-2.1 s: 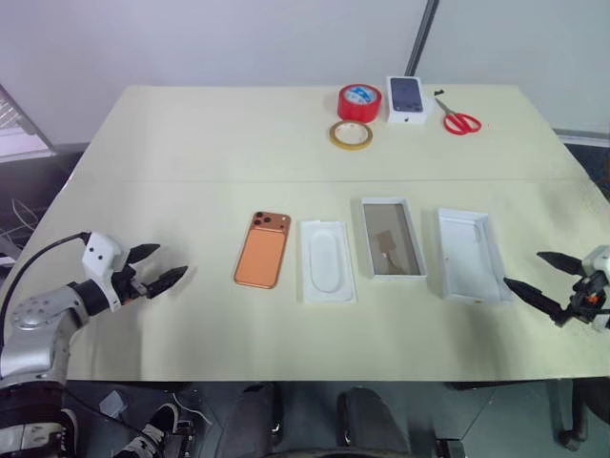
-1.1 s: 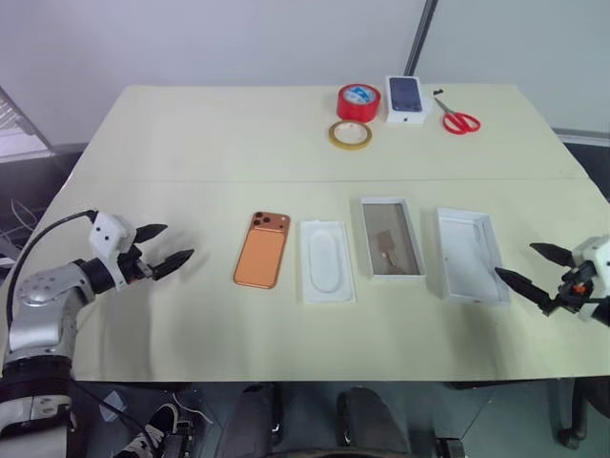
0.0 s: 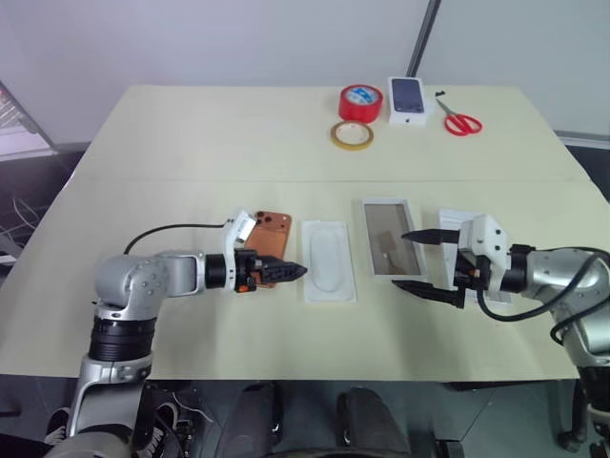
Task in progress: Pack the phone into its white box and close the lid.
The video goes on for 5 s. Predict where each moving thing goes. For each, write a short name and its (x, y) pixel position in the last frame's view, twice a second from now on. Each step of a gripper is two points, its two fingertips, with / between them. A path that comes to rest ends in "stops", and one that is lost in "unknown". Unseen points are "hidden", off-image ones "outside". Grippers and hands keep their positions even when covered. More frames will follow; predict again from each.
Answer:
white moulded insert tray: (327, 261) (335, 261) (334, 258) (328, 236) (322, 199) (335, 199) (339, 228) (341, 245) (340, 247) (341, 250) (341, 255)
white box base with brown interior: (393, 239) (400, 240) (400, 241) (398, 241) (390, 242) (351, 247) (343, 251) (341, 251) stops
left gripper: (307, 270)/(301, 273) (332, 276)/(319, 280) (324, 278)/(315, 281) (314, 260)/(312, 262) (309, 227)/(307, 230) (321, 227)/(319, 230) (322, 252)/(320, 254) (327, 254)/(321, 258) (300, 230)/(303, 241) (247, 211)/(272, 230) (239, 222)/(253, 234)
right gripper: (401, 236)/(392, 281) (403, 232)/(391, 276) (404, 229)/(390, 272) (400, 237)/(390, 275) (386, 271)/(383, 286) (344, 274)/(341, 289) (375, 256)/(370, 287) (388, 235)/(381, 260) (357, 238)/(353, 251) (329, 266)/(329, 269) (322, 261)/(322, 264)

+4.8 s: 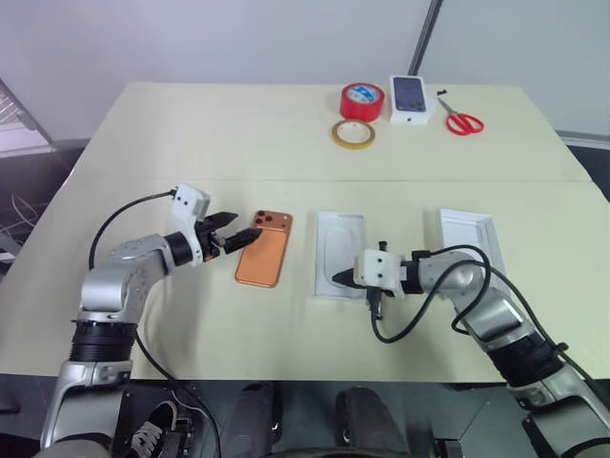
left gripper: (238, 215)/(263, 230) (241, 232)/(238, 240) (253, 239)/(245, 246) (265, 242)/(249, 248) (274, 240)/(257, 247) (289, 242)/(272, 247) (290, 243)/(272, 249) (285, 248)/(274, 252) (280, 249)/(274, 253) (278, 248)/(274, 251) (274, 243)/(272, 246)
right gripper: (332, 277)/(332, 280) (308, 239)/(308, 241) (292, 246)/(292, 249) (287, 249)/(287, 252) (288, 248)/(288, 251) (287, 246)/(287, 249) (285, 247)/(285, 250) (285, 247)/(285, 250) (285, 247)/(285, 250) (286, 248)/(286, 251) (297, 256)/(297, 262)

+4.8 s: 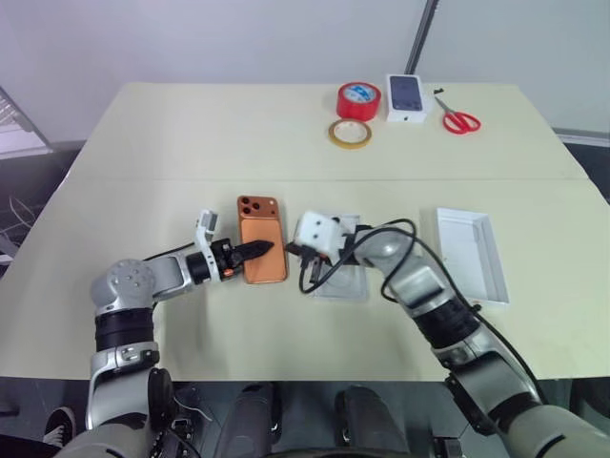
orange phone: (262, 239) (263, 236) (264, 233) (274, 225) (290, 218) (298, 234) (309, 248) (307, 251) (306, 253) (329, 253) (376, 255)
white moulded insert tray: (341, 255) (341, 255) (341, 255) (331, 253) (312, 251) (308, 252) (307, 252) hidden hidden hidden hidden
white box base with brown interior: (341, 256) (341, 256) (341, 256) (331, 254) (311, 252) (307, 253) (307, 253) (307, 253) (307, 253) (329, 254) (377, 256)
white box lid with orange phone picture: (473, 256) (473, 256) (473, 256) (473, 256) (473, 256) (473, 256) (473, 256) (473, 256) (473, 256) (478, 259) (490, 264)
left gripper: (274, 244)/(271, 247) (276, 241)/(273, 243) (278, 238)/(275, 241) (287, 230)/(284, 233) (303, 224)/(300, 227) (311, 234)/(305, 239) (317, 237)/(302, 245) (298, 233)/(286, 240) (280, 235)/(273, 240) (297, 252)/(296, 254) (348, 252)/(347, 254)
right gripper: (285, 246)/(285, 249) (316, 270)/(316, 282) (341, 289)/(341, 308) (331, 290)/(331, 301) (323, 273)/(321, 291) (342, 250)/(336, 285) (353, 241)/(347, 275) (351, 240)/(345, 265) (348, 241)/(345, 255) (362, 245)/(362, 247) (400, 247)/(400, 249)

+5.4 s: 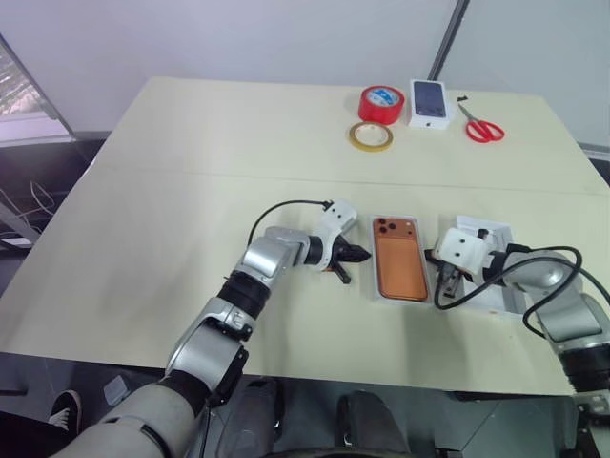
orange phone: (399, 259) (397, 258) (394, 257) (391, 256) (388, 256) (384, 255) (384, 255) (384, 255) (380, 254) (386, 254) (387, 254)
white box base with brown interior: (400, 260) (398, 259) (395, 259) (392, 258) (389, 258) (385, 257) (385, 257) (385, 257) (381, 256) (386, 256) (387, 256)
white box lid with orange phone picture: (490, 264) (492, 265) (496, 265) (495, 264) (483, 260) (471, 256) (433, 222) (385, 180) (347, 225) (341, 235) (360, 245)
left gripper: (372, 254)/(371, 256) (341, 239)/(345, 253) (302, 221)/(312, 249) (280, 213)/(291, 253) (283, 220)/(295, 261) (287, 227)/(298, 269) (289, 222)/(302, 263) (292, 217)/(306, 255) (296, 214)/(309, 242) (330, 241)/(330, 244) (351, 239)/(351, 241)
right gripper: (425, 252)/(425, 255) (449, 242)/(437, 253) (478, 229)/(453, 250) (490, 237)/(457, 260) (471, 256)/(457, 271) (452, 275)/(457, 281) (415, 240)/(420, 246) (369, 196)/(373, 202) (339, 239)/(344, 244) (334, 243)/(338, 248) (365, 233)/(370, 240)

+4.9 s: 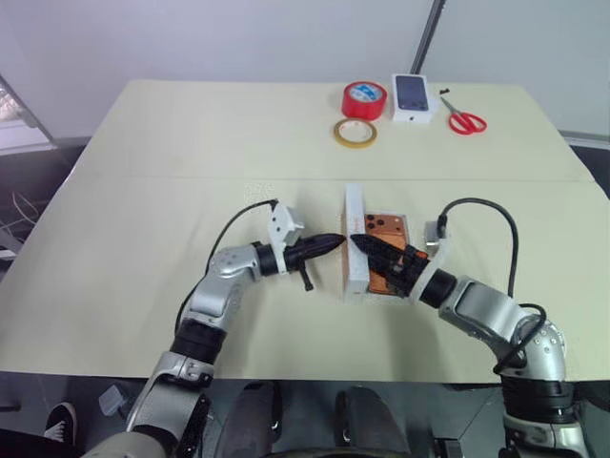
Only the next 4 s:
white box base with brown interior: (387, 256) (387, 256) (390, 257) (396, 258) (399, 259) (400, 259) (401, 259) hidden hidden
white box lid with orange phone picture: (356, 242) (376, 255) (370, 256) (374, 259) (390, 252) (396, 254) (400, 255) (400, 256) (393, 255)
left gripper: (346, 237)/(346, 239) (373, 248)/(373, 251) (335, 260)/(335, 261) (338, 258)/(338, 260) (357, 246)/(357, 248) (364, 244)/(364, 246) (368, 242)/(368, 244) (395, 207)/(395, 209) (363, 209)/(376, 229)
right gripper: (351, 236)/(356, 242) (424, 223)/(430, 232) (402, 232)/(404, 236) (394, 236)/(396, 239) (416, 234)/(417, 238) (422, 240)/(423, 243) (425, 246)/(426, 250) (407, 237)/(407, 239) (404, 234)/(385, 254)

